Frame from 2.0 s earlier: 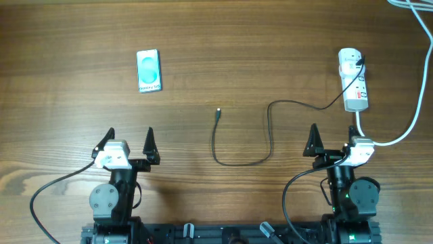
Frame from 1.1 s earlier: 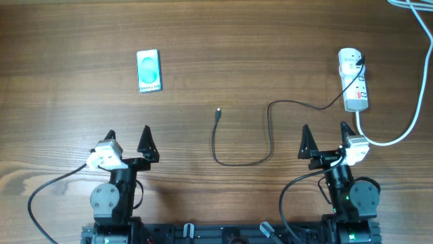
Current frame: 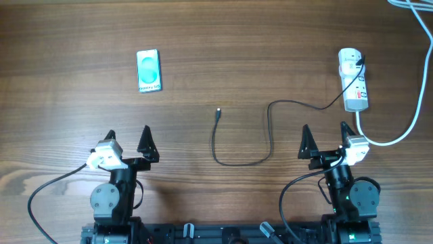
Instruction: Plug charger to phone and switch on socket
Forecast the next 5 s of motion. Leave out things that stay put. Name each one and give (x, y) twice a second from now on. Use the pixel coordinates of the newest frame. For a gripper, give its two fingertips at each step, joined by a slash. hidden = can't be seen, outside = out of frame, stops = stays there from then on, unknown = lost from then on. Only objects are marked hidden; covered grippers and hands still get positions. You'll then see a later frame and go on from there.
robot's left gripper: (113, 131)/(146, 126) (103, 124)/(138, 121) (53, 90)/(104, 85) (93, 32)/(135, 21) (127, 46)/(143, 41) (125, 46)/(154, 38) (134, 58)/(163, 49) (139, 72)/(166, 64) (139, 79)/(166, 72) (136, 76)/(162, 69) (135, 83)/(162, 77)

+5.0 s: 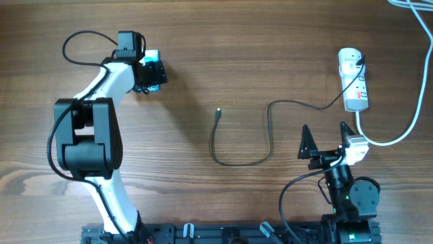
blue Galaxy S25 phone: (149, 70) (149, 70) (152, 90) (153, 99) (153, 107) (154, 114) (155, 114) (156, 113) (157, 113) stops
robot's left gripper: (135, 83)/(162, 77) (138, 82)/(160, 80) (142, 103)/(163, 101) (143, 126)/(171, 120) (143, 112)/(171, 106) (143, 112)/(172, 107) (142, 112)/(172, 107) (142, 113)/(171, 108) (143, 113)/(171, 108) (147, 113)/(168, 109) (146, 117)/(167, 114)
robot's right gripper: (305, 126)/(340, 123) (305, 126)/(340, 123) (305, 126)/(340, 123) (305, 126)/(340, 123) (305, 126)/(340, 123) (305, 126)/(340, 123) (308, 124)/(342, 121) (299, 128)/(324, 127) (299, 115)/(329, 113) (281, 111)/(307, 111) (278, 113)/(302, 112)

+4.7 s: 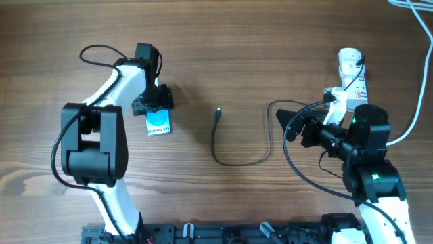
blue Galaxy S25 phone: (158, 114) (162, 115) (168, 117) (184, 119) (201, 125) (212, 123) (215, 121) (217, 111) (216, 102) (216, 98) (217, 97)
robot's left gripper: (147, 113)/(168, 109) (148, 118)/(170, 114) (162, 115)/(182, 108) (174, 120)/(193, 112) (195, 127)/(215, 122) (205, 123)/(225, 120) (206, 118)/(230, 117) (202, 112)/(227, 109) (216, 89)/(222, 88) (221, 88)/(222, 89) (232, 95)/(233, 96)
robot's right gripper: (278, 112)/(303, 111) (277, 113)/(301, 112) (272, 117)/(292, 115) (220, 137)/(234, 131) (203, 141)/(219, 137) (207, 132)/(217, 132) (211, 131)/(212, 131) (213, 121)/(214, 121) (209, 109)/(209, 109) stops

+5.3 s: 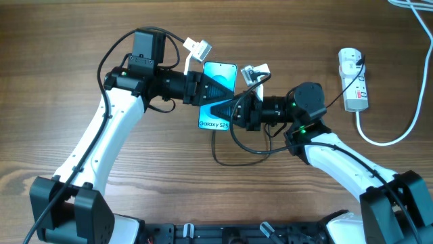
blue Galaxy S25 phone: (217, 96) (216, 94) (215, 92) (214, 92) (207, 98) (208, 105) (222, 114) (229, 118) (230, 116) (231, 114) (231, 113)
robot's left gripper: (232, 94)/(232, 95) (228, 91)/(229, 92) (227, 89)/(227, 90) (227, 88)/(227, 88) (217, 88)/(217, 88) (220, 103)/(220, 102) (230, 110)/(230, 109) (238, 117)/(238, 117) stops
robot's right gripper: (212, 110)/(212, 110) (211, 108)/(211, 108) (211, 105)/(211, 105) (211, 104)/(211, 103) (220, 93)/(224, 94) (266, 99)/(278, 120) (270, 102)/(283, 124) stops

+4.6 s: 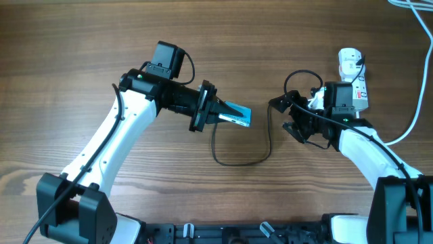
blue Galaxy S25 phone: (231, 113) (232, 113) (233, 113) (233, 113) (218, 110) (203, 107) (187, 104) (186, 111) (185, 119) stops
robot's left gripper: (240, 118)/(240, 117) (241, 118)/(241, 117) (241, 118)/(241, 117) (241, 118)/(241, 117) (240, 119)/(241, 118) (231, 116)/(231, 116) (194, 103)/(194, 103) (184, 119)/(185, 119) (181, 126)/(182, 126) stops

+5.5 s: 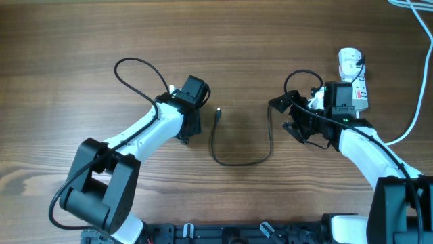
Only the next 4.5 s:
blue Galaxy S25 phone: (185, 121) (186, 119) (186, 116) (183, 115) (180, 115) (180, 111) (183, 101) (186, 92) (188, 88) (190, 85)
robot's left gripper: (179, 128)/(183, 127) (182, 124)/(183, 124) (177, 118)/(187, 117) (177, 114)/(187, 113) (174, 112)/(179, 111) (178, 112)/(181, 111) (181, 113)/(181, 113) (189, 95)/(189, 95) (187, 86)/(187, 86) (192, 86)/(192, 86)
robot's right gripper: (271, 102)/(284, 124) (271, 102)/(284, 124) (271, 102)/(284, 124) (271, 102)/(284, 124) (271, 102)/(284, 124) (271, 102)/(284, 124) (271, 102)/(284, 124) (271, 102)/(284, 124) (271, 102)/(284, 125) (261, 116)/(279, 134)

